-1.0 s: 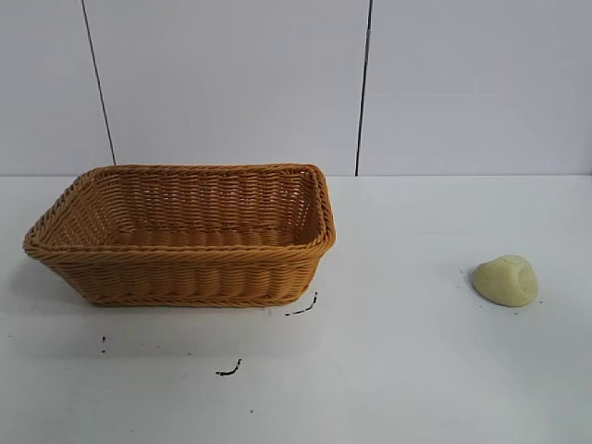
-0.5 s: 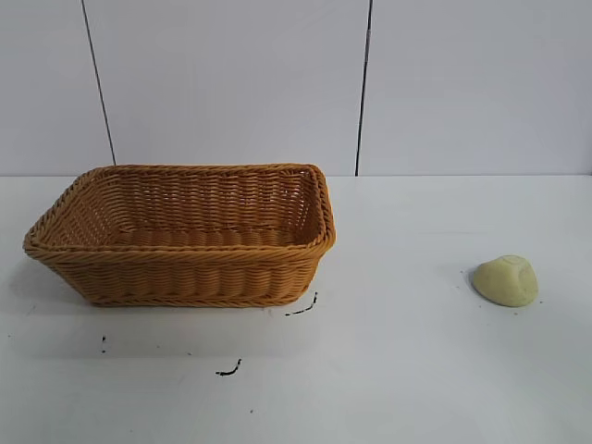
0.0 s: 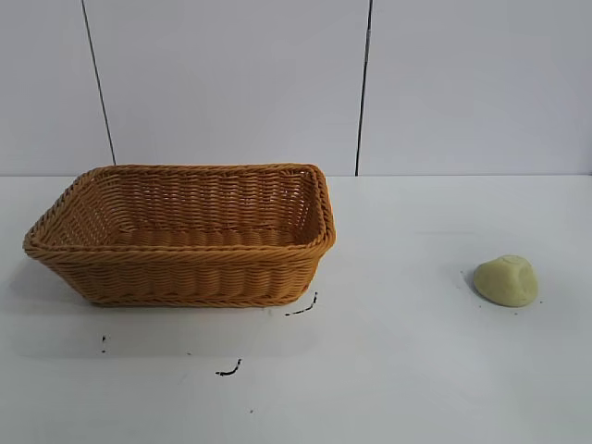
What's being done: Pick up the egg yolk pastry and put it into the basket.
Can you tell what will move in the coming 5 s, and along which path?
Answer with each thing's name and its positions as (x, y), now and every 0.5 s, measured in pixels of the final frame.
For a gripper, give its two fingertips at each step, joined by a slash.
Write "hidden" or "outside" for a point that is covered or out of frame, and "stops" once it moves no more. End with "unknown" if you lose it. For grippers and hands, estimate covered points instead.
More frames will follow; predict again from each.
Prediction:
pale yellow egg yolk pastry: (505, 280) (505, 280) (505, 280) (505, 280) (505, 280) (507, 280) (508, 276) (518, 205) (494, 113) (375, 106) (260, 148)
black robot gripper: outside outside outside (483, 231)/(574, 232) (481, 261)/(568, 260) (476, 285)/(552, 285) (496, 286)/(532, 278) (510, 216)/(537, 205) (485, 124)/(514, 111) (367, 117)/(395, 103) (252, 159)/(278, 146)

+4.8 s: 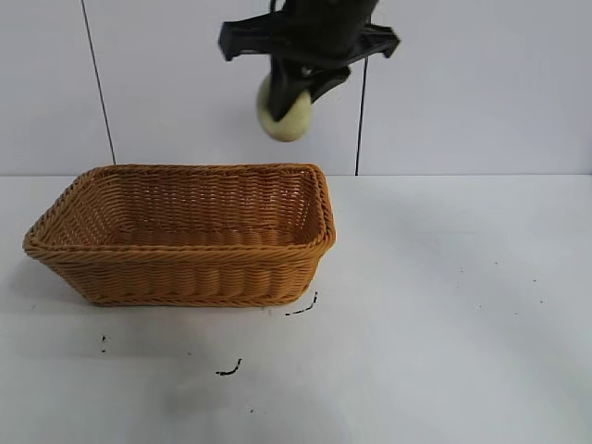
pale yellow egg yolk pastry: (284, 109) (234, 189) (203, 237) stops
black robot gripper: (277, 121)/(303, 107) (226, 201)/(250, 188) (197, 221)/(228, 211) (201, 152)/(254, 145) (230, 94)/(300, 91) (390, 98)/(459, 99) (487, 100)/(555, 104) outside outside outside outside

